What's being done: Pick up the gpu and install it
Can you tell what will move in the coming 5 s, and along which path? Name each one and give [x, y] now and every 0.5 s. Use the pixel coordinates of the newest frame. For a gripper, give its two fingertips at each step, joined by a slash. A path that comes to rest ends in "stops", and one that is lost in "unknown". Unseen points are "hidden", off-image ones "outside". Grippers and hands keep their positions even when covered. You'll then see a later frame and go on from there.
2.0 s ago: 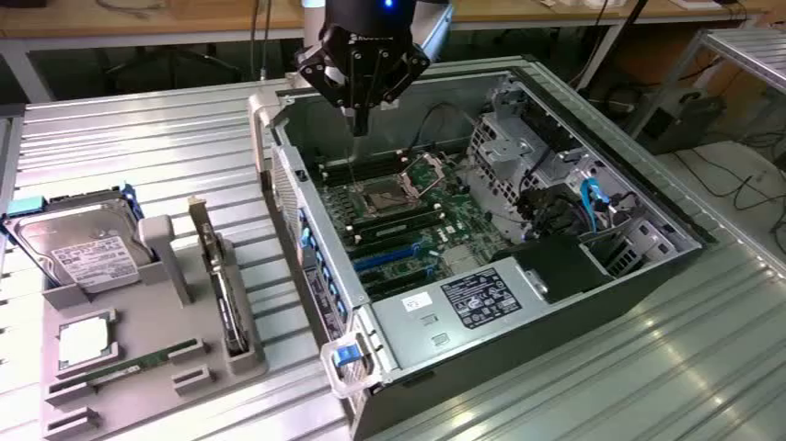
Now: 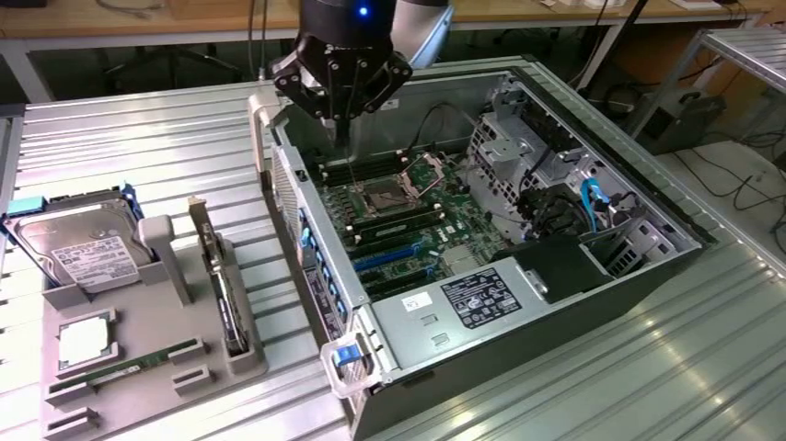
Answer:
gripper: [342, 142]/[341, 142] [327, 151]/[326, 151] [308, 163]/[308, 163] [285, 176]/[285, 176] [265, 188]/[264, 189] [235, 206]/[234, 206] [214, 220]/[214, 220] [205, 231]/[204, 231] [205, 231]/[204, 231] [205, 231]/[204, 231] [212, 229]/[196, 233]

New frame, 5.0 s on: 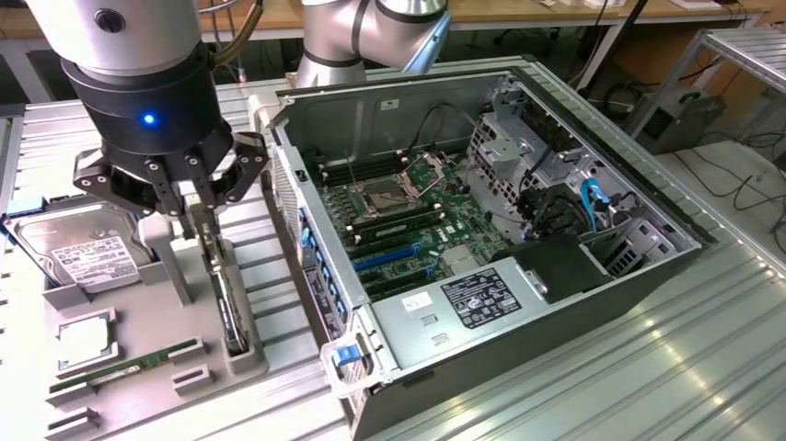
gripper: [212, 229]/[196, 233] [220, 228]/[189, 234] [222, 237]/[192, 243] [224, 244]/[195, 250] [226, 250]/[197, 256] [227, 256]/[199, 262] [229, 263]/[202, 269] [231, 269]/[204, 275] [232, 275]/[206, 281] [233, 281]/[207, 287] [233, 287]/[207, 293]

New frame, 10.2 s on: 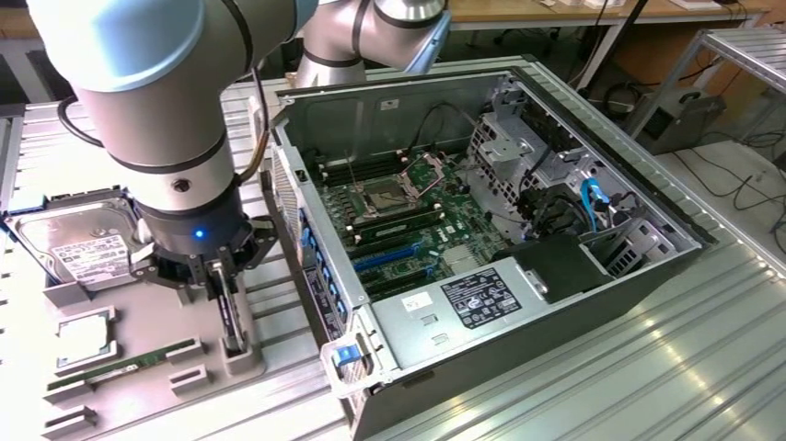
graphics card: [222, 287] [222, 282] [220, 272] [216, 258] [216, 243] [216, 227] [216, 211] [222, 197] [249, 188] [276, 179] [303, 170]
gripper: [234, 288]/[218, 293] [234, 284]/[218, 289] [231, 276]/[215, 281] [228, 262]/[211, 267] [224, 246]/[205, 251] [221, 232]/[202, 236] [221, 216]/[201, 221] [229, 197]/[208, 202] [249, 173]/[228, 177] [276, 157]/[256, 160] [304, 150]/[285, 153]

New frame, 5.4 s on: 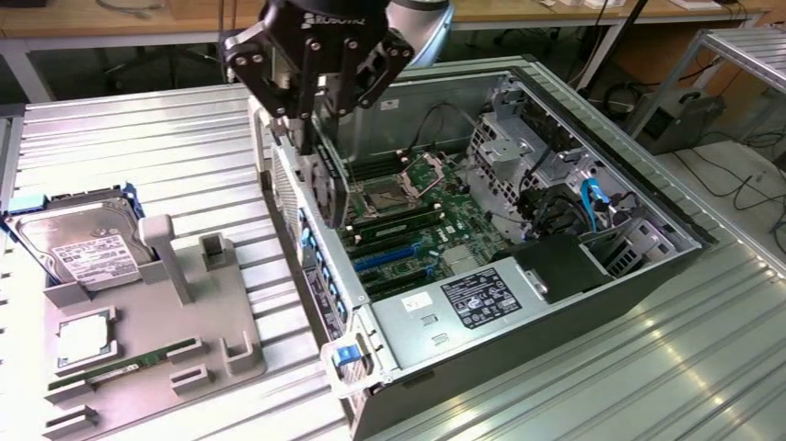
graphics card: [324, 163] [344, 159] [364, 156] [384, 152] [404, 148] [421, 144] [436, 143] [445, 142] stops
gripper: [326, 146]/[307, 149] [357, 141]/[339, 143] [381, 140]/[365, 143] [400, 140]/[385, 142] [417, 138]/[403, 140] [431, 137]/[418, 139] [451, 139]/[439, 141] stops

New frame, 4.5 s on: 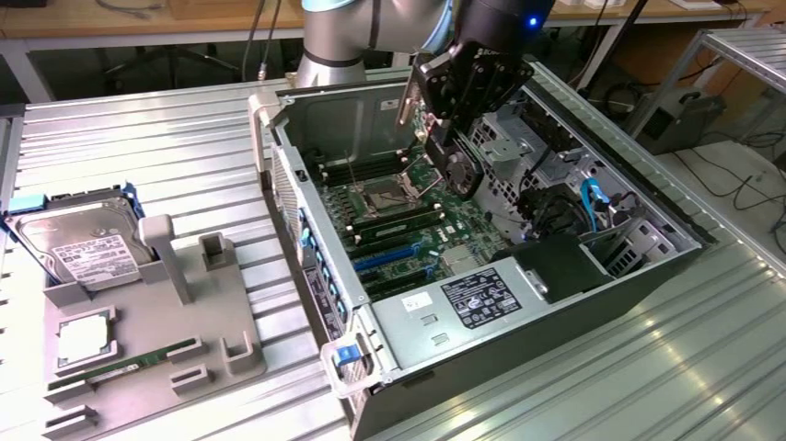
graphics card: [445, 142] [444, 142] [442, 143] [441, 144] [439, 146] [437, 149] [436, 151] [435, 154] stops
gripper: [455, 139]/[443, 141] [454, 139]/[443, 142] [454, 140]/[443, 143] [453, 141]/[443, 145] [452, 143]/[444, 148] [451, 145]/[444, 151] [450, 147]/[445, 154] [449, 150]/[446, 158] stops

